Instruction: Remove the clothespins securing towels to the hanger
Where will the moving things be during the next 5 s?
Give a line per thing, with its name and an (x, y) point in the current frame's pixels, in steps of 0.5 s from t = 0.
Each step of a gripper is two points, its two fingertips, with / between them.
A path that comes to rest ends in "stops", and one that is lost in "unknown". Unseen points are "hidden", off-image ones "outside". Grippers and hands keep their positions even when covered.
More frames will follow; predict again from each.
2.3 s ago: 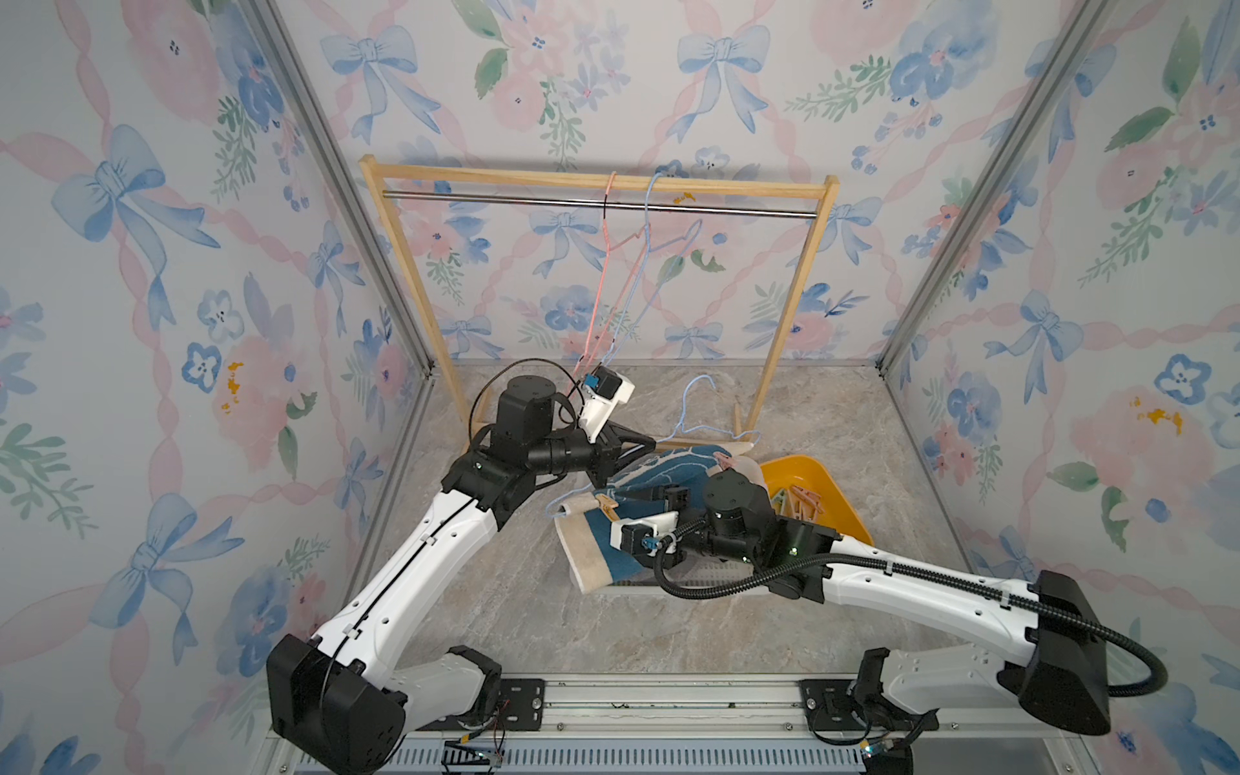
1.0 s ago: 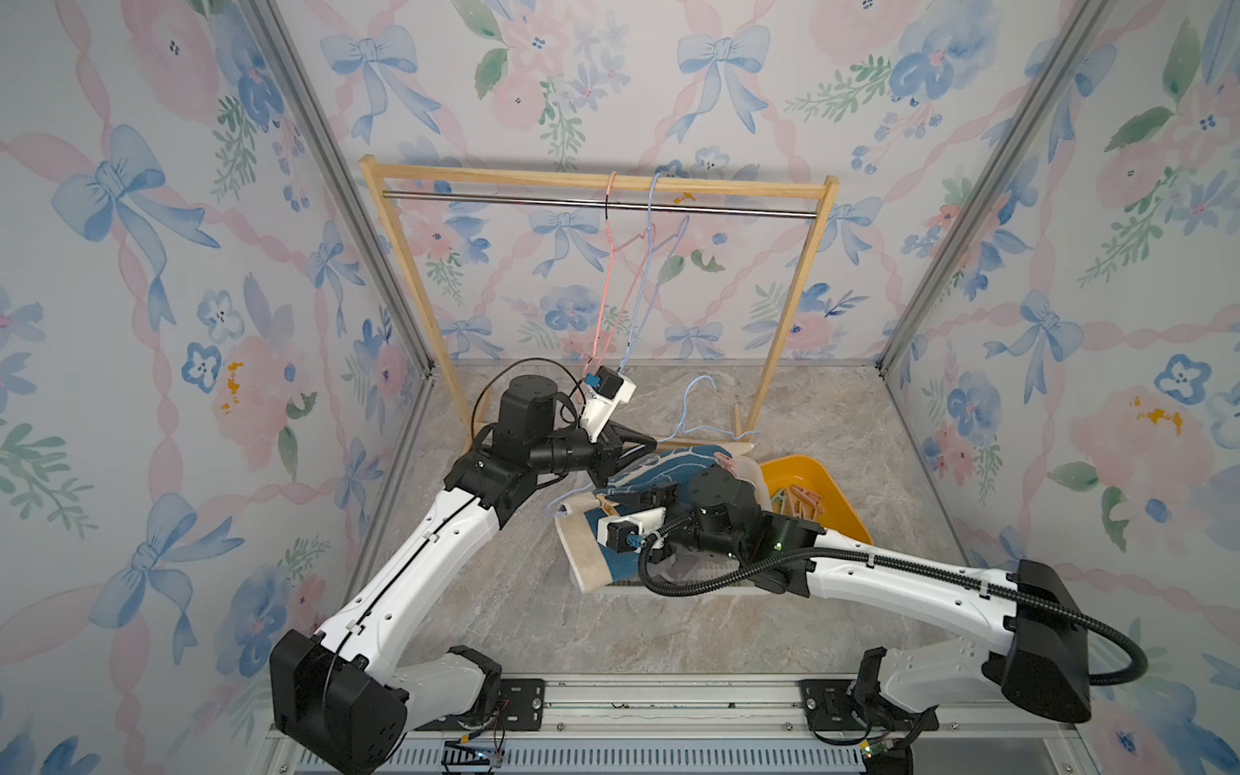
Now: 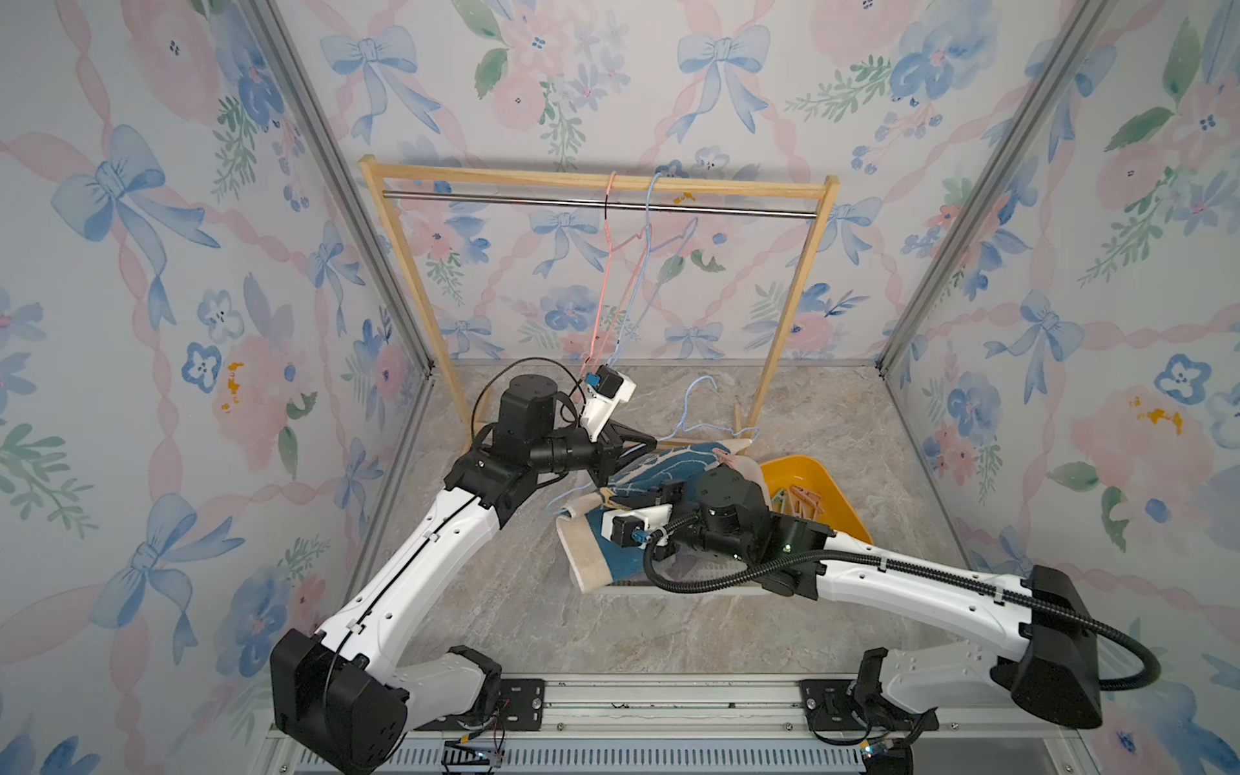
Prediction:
orange clothespin: (614, 504) (639, 506) (699, 494) (740, 488) hidden hidden hidden (798, 510) (796, 519) stops
robot's right gripper: (610, 509)/(611, 499) (644, 517)/(646, 507) (700, 500)/(705, 492) (745, 495)/(752, 490) (751, 511)/(757, 508) (746, 523)/(753, 521) (751, 522)/(758, 520) (808, 487)/(815, 488) (796, 511)/(803, 512) (781, 518)/(802, 518) (794, 462)/(833, 462)

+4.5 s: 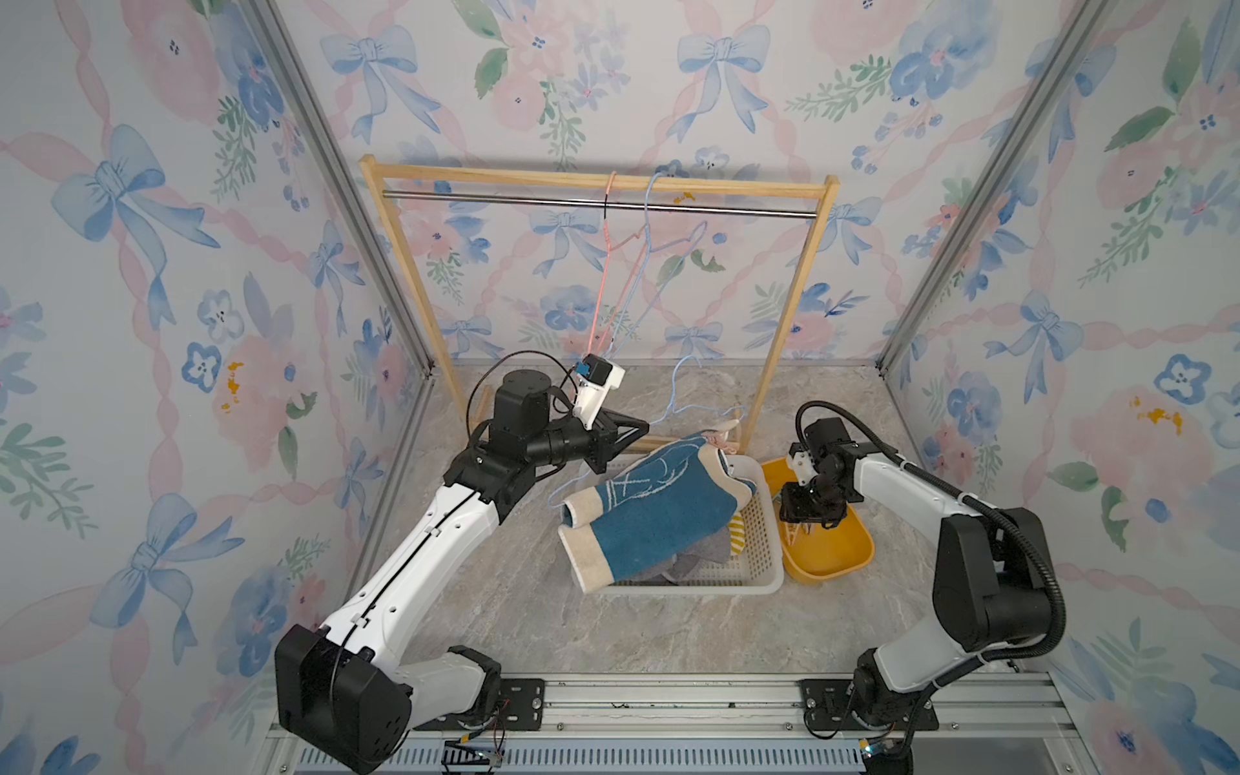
robot's right gripper: (781, 518)/(802, 518) (794, 462)/(833, 462) (750, 435)/(791, 411) (699, 467)/(732, 422) (677, 492)/(701, 444) (753, 436)/(794, 419) (754, 436)/(776, 462) (750, 441)/(755, 477) (727, 440)/(731, 475) (716, 440)/(718, 468) (713, 450)/(714, 459)

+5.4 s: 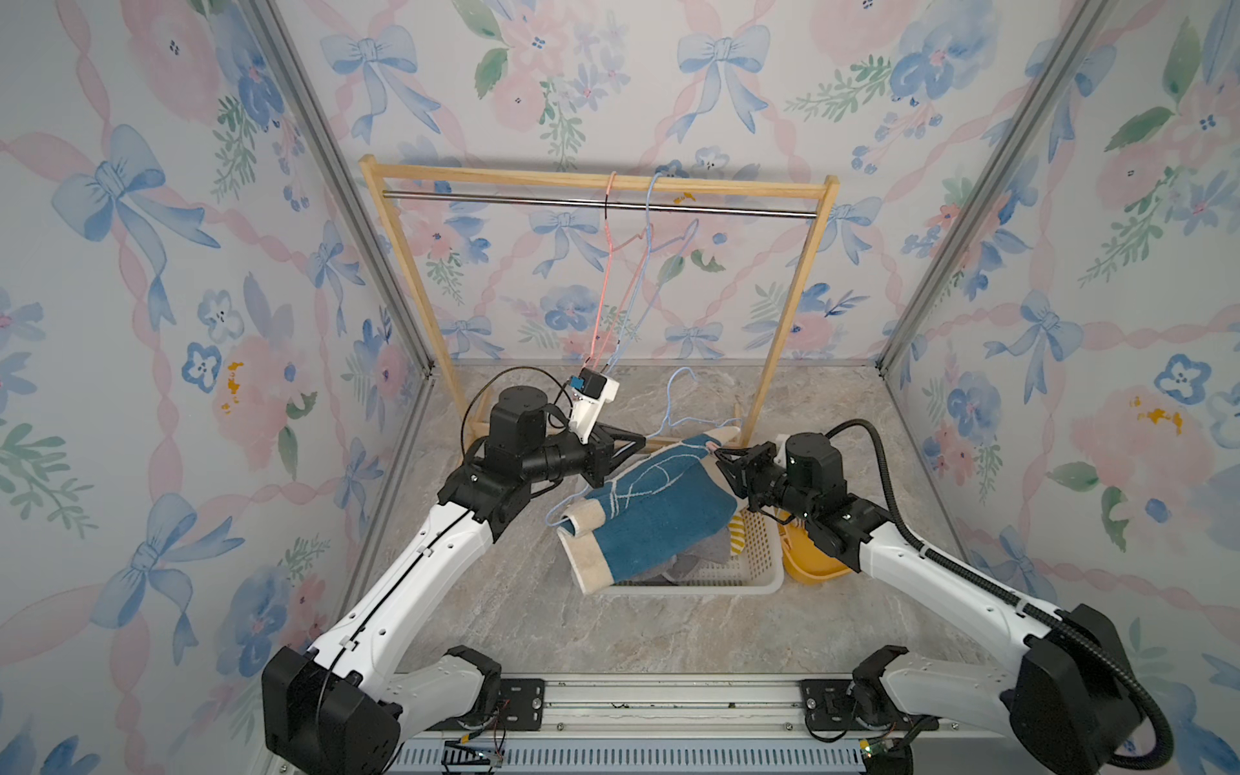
pink clothespin: (721, 453) (766, 463) (788, 481) (795, 504) (798, 525) (800, 520) (800, 519) (800, 519) (800, 519) (800, 519) hidden
robot's right gripper: (717, 452)/(718, 461) (755, 466)/(757, 474) (816, 478)/(822, 485) (797, 504)/(806, 508) (789, 520)/(798, 522) (783, 509)/(807, 514) (809, 451)/(842, 458) (784, 416)/(831, 417) (746, 429)/(793, 408) (708, 485)/(745, 438) (676, 523)/(697, 468)

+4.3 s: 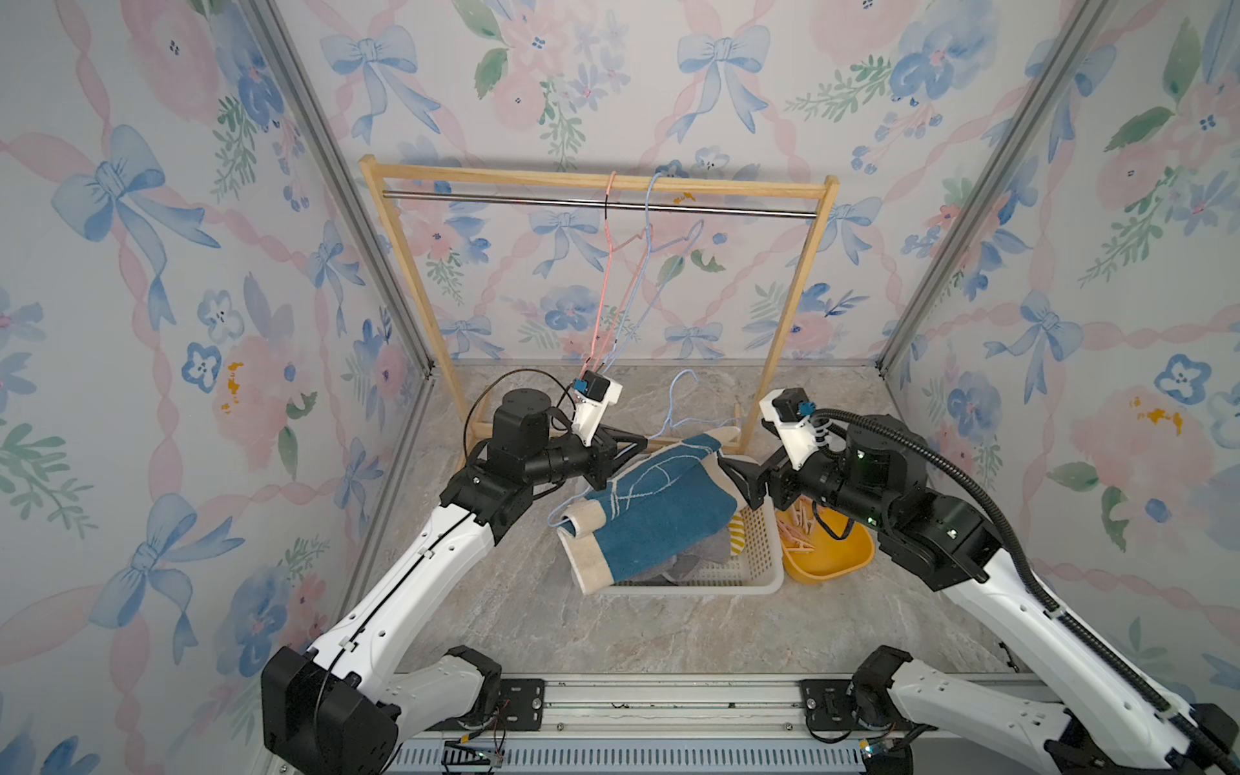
robot's right gripper: (719, 460)/(761, 423) (692, 517)/(719, 460) (661, 508)/(674, 470) (658, 493)/(668, 464) (654, 492)/(664, 464) (652, 482)/(658, 465) (652, 474)/(653, 472) (663, 466)/(664, 464) (674, 465)/(675, 463) (683, 446)/(684, 444) (719, 424)/(721, 422)

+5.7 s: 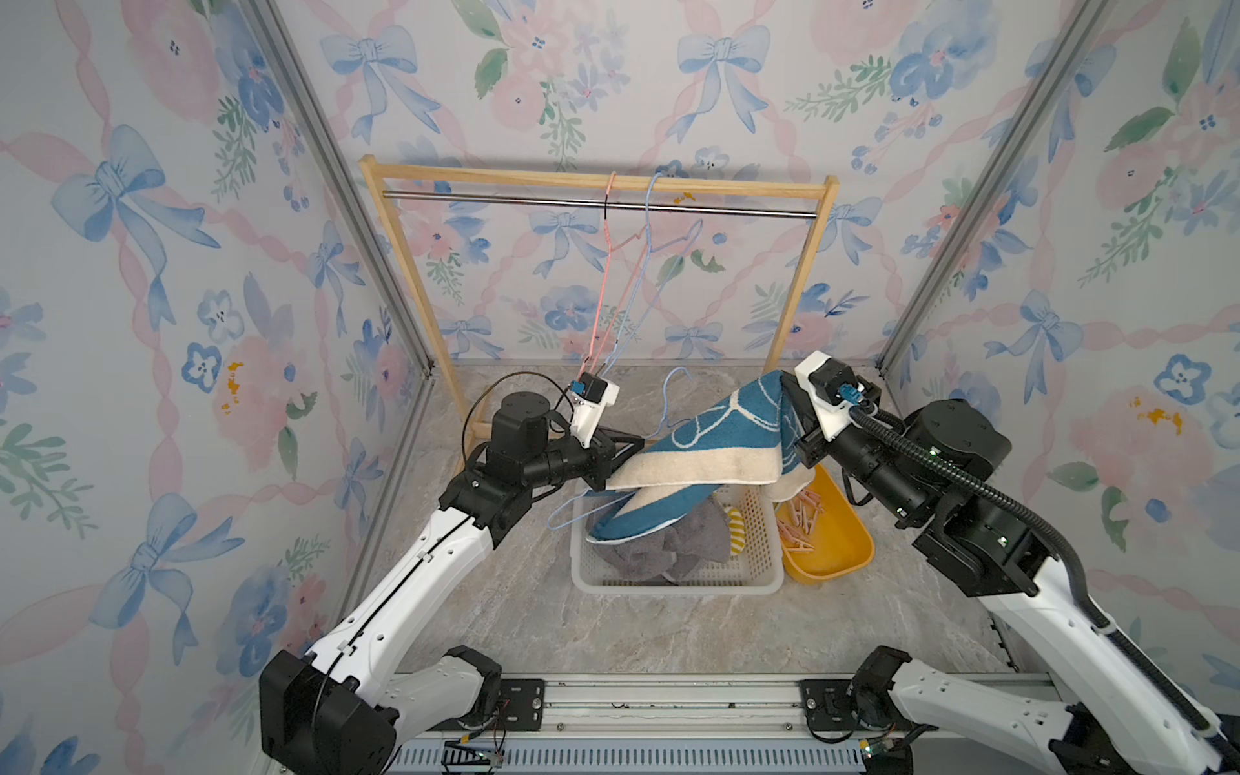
blue and cream towel: (711, 453) (723, 428) (706, 429) (702, 469) (698, 509) (697, 537) (700, 529) (701, 519) stops
light blue wire hanger: (645, 455) (620, 438) (590, 411) (584, 406) (579, 401) (575, 398) (582, 404) (616, 415) (647, 364) (663, 309) (676, 286)
robot's left gripper: (640, 442)/(641, 442) (618, 419)/(619, 419) (574, 389)/(576, 390) (572, 383)/(574, 384) (568, 381)/(570, 381) (566, 381)/(567, 381) (574, 389)/(575, 390) (615, 407)/(616, 408) (649, 357)/(651, 357) (673, 289)/(675, 290) (691, 266)/(693, 266)
robot's right gripper: (779, 375)/(781, 373) (782, 321)/(784, 319) (744, 342)/(746, 340) (722, 417)/(724, 416) (671, 494)/(671, 493) (646, 522)/(647, 520) (662, 500)/(678, 471) (701, 457)/(731, 421) (760, 423)/(805, 400) (770, 423)/(817, 406) (770, 423)/(817, 406)

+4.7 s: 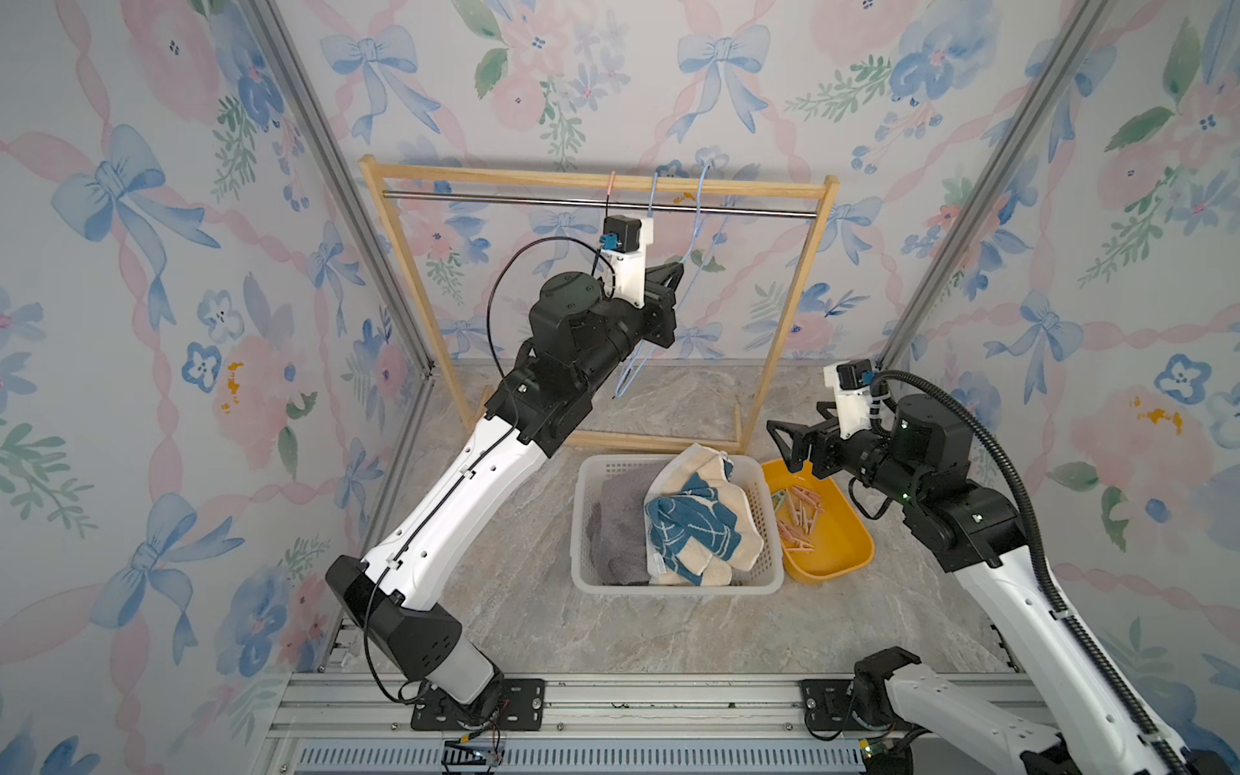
light blue wire hanger: (666, 291) (678, 286) (682, 288) (686, 293) (694, 291) (705, 293) (700, 293) (710, 296) stops
robot's left gripper: (678, 268)/(680, 269) (691, 264)/(692, 265) (692, 272)/(693, 272) (665, 270)/(693, 277) (630, 259)/(688, 282) (510, 277)/(577, 299) (476, 351)/(537, 362) (484, 414)/(537, 410) (487, 452)/(535, 448) stops
robot's right gripper: (770, 423)/(817, 406) (769, 424)/(817, 407) (770, 425)/(817, 408) (768, 428)/(815, 411) (764, 428)/(810, 411) (784, 403)/(832, 388) (819, 385)/(873, 368) (832, 423)/(883, 420) (832, 456)/(881, 460) (822, 462)/(867, 465) (810, 463)/(856, 464)

